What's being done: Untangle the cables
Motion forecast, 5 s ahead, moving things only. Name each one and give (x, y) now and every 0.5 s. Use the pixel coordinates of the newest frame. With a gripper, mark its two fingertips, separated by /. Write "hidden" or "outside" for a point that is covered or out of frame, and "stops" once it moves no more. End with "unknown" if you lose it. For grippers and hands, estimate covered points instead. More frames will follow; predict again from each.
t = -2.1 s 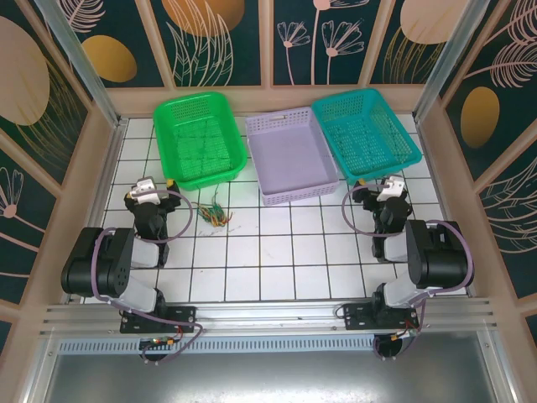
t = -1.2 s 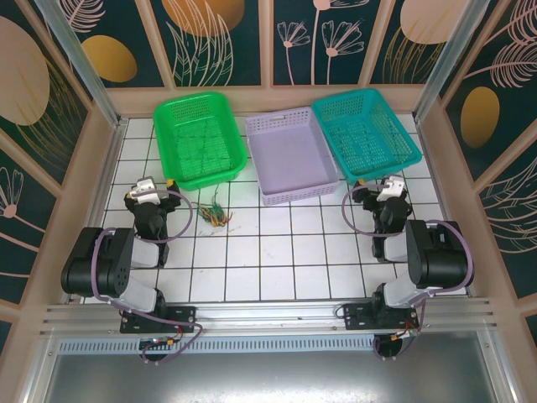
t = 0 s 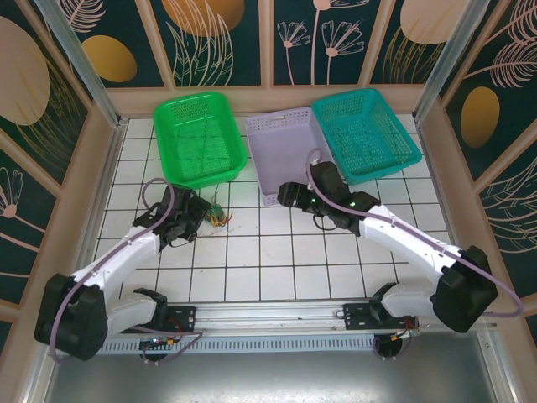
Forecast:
multicolored cable bundle: (214, 214) (215, 214) (218, 210) (224, 202) (233, 196) (242, 189) (247, 185) (258, 177) (260, 178) stops
teal cable: (216, 210) (216, 210) (219, 207) (226, 199) (235, 192) (244, 186) (250, 182) (265, 177) stops
robot's left gripper: (196, 226)/(205, 208) (203, 225)/(212, 210) (210, 212)/(210, 212) (223, 199)/(223, 199) (234, 192)/(234, 192) (235, 183)/(235, 183) (241, 177)/(241, 177) (248, 172)/(248, 172) (255, 171)/(255, 171) (263, 174)/(263, 174) (262, 171)/(262, 171)
robot's right gripper: (283, 193)/(304, 197) (275, 200)/(296, 203) (273, 204)/(293, 208) (251, 202)/(270, 203) (238, 195)/(255, 200) (243, 185)/(247, 190) (254, 189)/(254, 191) (281, 156)/(292, 176) (274, 169)/(286, 196) (266, 166)/(270, 192) (270, 183)/(270, 186)

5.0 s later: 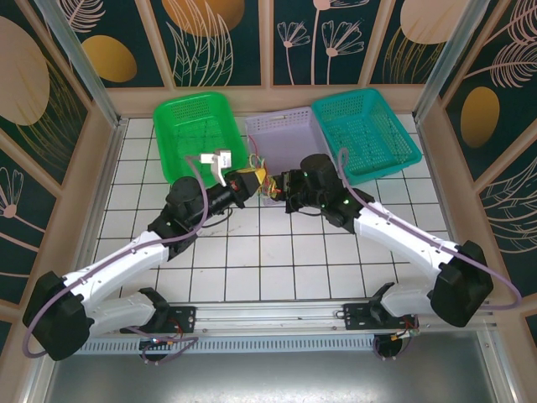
multicolored cable bundle: (263, 179) (277, 173) (286, 169) (284, 169) (282, 172) (286, 178) (288, 184) (287, 185) (285, 171) (283, 174) (278, 181)
teal cable: (264, 175) (279, 170) (290, 166) (287, 167) (286, 170) (291, 174) (294, 182) (296, 182) (298, 166) (290, 172) (281, 180)
robot's left gripper: (263, 171)/(263, 171) (254, 162)/(265, 152) (268, 174)/(279, 146) (259, 182)/(268, 153) (273, 180)/(280, 154) (279, 176)/(280, 174) (277, 173)/(277, 172) (278, 169)/(278, 167) (273, 160)/(273, 158) (272, 161)/(273, 159) (272, 166)/(273, 165)
robot's right gripper: (270, 183)/(270, 186) (303, 158)/(304, 160) (302, 152)/(305, 153) (305, 149)/(308, 150) (293, 154)/(296, 154) (299, 154)/(301, 155) (295, 177)/(295, 180) (315, 161)/(315, 179) (308, 154)/(324, 172) (289, 162)/(291, 183) (286, 178)/(285, 181)

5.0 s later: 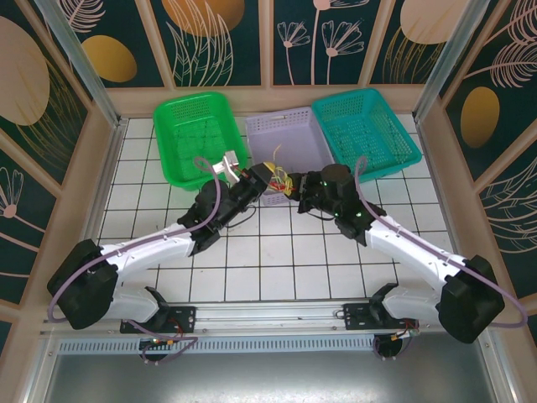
multicolored cable bundle: (278, 181) (288, 157) (286, 164) (290, 167) (293, 170) (294, 174) (291, 181) (294, 182) (297, 184) stops
teal cable: (281, 180) (294, 153) (296, 149) (298, 157) (301, 164) (301, 171) (298, 180) (303, 175) (304, 180) (305, 190) (302, 187)
robot's left gripper: (272, 165)/(273, 164) (274, 162)/(280, 140) (272, 184)/(281, 157) (274, 184)/(281, 155) (281, 175)/(282, 173) (286, 178)/(286, 178) (281, 181)/(281, 181) (281, 178)/(281, 178) (295, 189)/(295, 189) (294, 183)/(294, 183) (293, 183)/(293, 183)
robot's right gripper: (286, 178)/(285, 181) (305, 147)/(307, 149) (297, 149)/(299, 149) (293, 154)/(295, 155) (302, 154)/(304, 154) (311, 173)/(310, 176) (303, 181)/(302, 183) (334, 156)/(340, 175) (307, 170)/(320, 172) (299, 190)/(309, 188) (295, 188)/(295, 188)

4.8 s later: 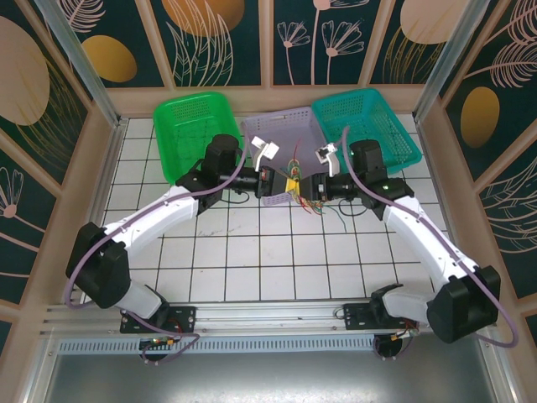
multicolored cable bundle: (301, 187) (300, 184) (299, 180) (297, 177) (295, 178) (293, 178) (286, 190) (278, 205) (270, 220) stops
teal cable: (304, 190) (300, 184) (297, 178) (293, 174) (287, 175) (282, 176) (278, 188) (275, 203) (272, 218) (271, 213) (274, 207)
robot's left gripper: (294, 184)/(294, 184) (286, 176)/(290, 178) (277, 175)/(286, 180) (290, 178)/(293, 181) (291, 181)/(291, 181) (277, 175)/(277, 175) (266, 199)/(266, 199) (261, 210)/(261, 210) (263, 218)/(263, 218) (261, 219)/(261, 219) (258, 219)/(258, 219)
robot's right gripper: (295, 188)/(301, 187) (295, 185)/(295, 185) (293, 176)/(294, 176) (291, 170)/(291, 171) (299, 174)/(299, 174) (309, 175)/(309, 175) (289, 203)/(289, 203) (276, 205)/(286, 209) (272, 177)/(281, 184) (284, 168)/(284, 168) (292, 163)/(292, 163)

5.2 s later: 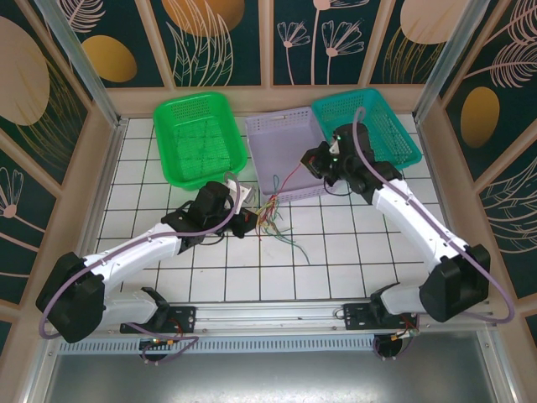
multicolored cable bundle: (271, 214) (277, 211) (278, 211) (274, 220) (264, 232) (263, 233) (263, 233) (259, 233) (251, 231) stops
teal cable: (275, 204) (288, 203) (295, 208) (292, 221) (280, 235) (278, 236) (277, 236) (293, 228) (330, 211) (333, 200) (312, 185)
robot's left gripper: (258, 218)/(258, 218) (260, 217)/(260, 217) (260, 216)/(260, 216) (253, 223)/(253, 223) (252, 234)/(252, 234) (250, 234)/(250, 234) (250, 235)/(250, 235) (249, 234)/(249, 234) (233, 231)/(233, 231) (229, 211)/(248, 208) (259, 185)/(268, 167)
robot's right gripper: (303, 160)/(303, 160) (329, 154)/(330, 155) (343, 150)/(343, 150) (341, 174)/(341, 174) (321, 210)/(330, 221) (311, 223)/(318, 234) (277, 223)/(280, 233) (281, 223)/(281, 223) (355, 209)/(355, 209) (352, 185)/(352, 186) (328, 167)/(328, 167)

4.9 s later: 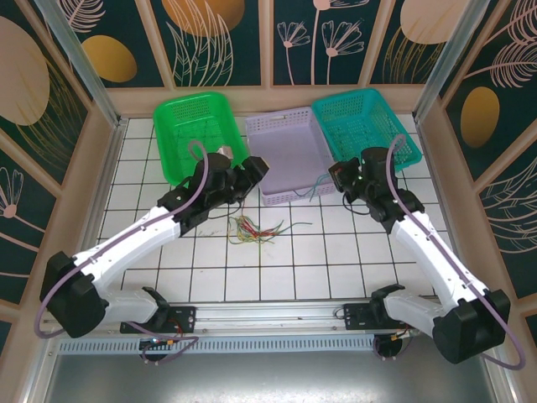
teal cable: (315, 186) (297, 181) (296, 185) (300, 190) (305, 194) (307, 197) (305, 181) (288, 168) (223, 145) (202, 148) (201, 154)
robot's left gripper: (254, 181)/(266, 167) (279, 195)/(283, 175) (285, 189)/(285, 182) (289, 164)/(289, 164) (291, 184)/(291, 184) (293, 188)/(293, 188) (266, 168)/(266, 168) (243, 152)/(243, 152) (186, 100)/(186, 100) (164, 119)/(164, 119) (175, 123)/(175, 123)
robot's right gripper: (331, 170)/(331, 170) (316, 164)/(316, 165) (310, 172)/(310, 172) (336, 154)/(344, 171) (302, 170)/(315, 178) (291, 181)/(299, 185) (353, 168)/(353, 169) (339, 184)/(339, 186) (354, 153)/(359, 170) (343, 156)/(350, 171) (343, 157)/(350, 173)

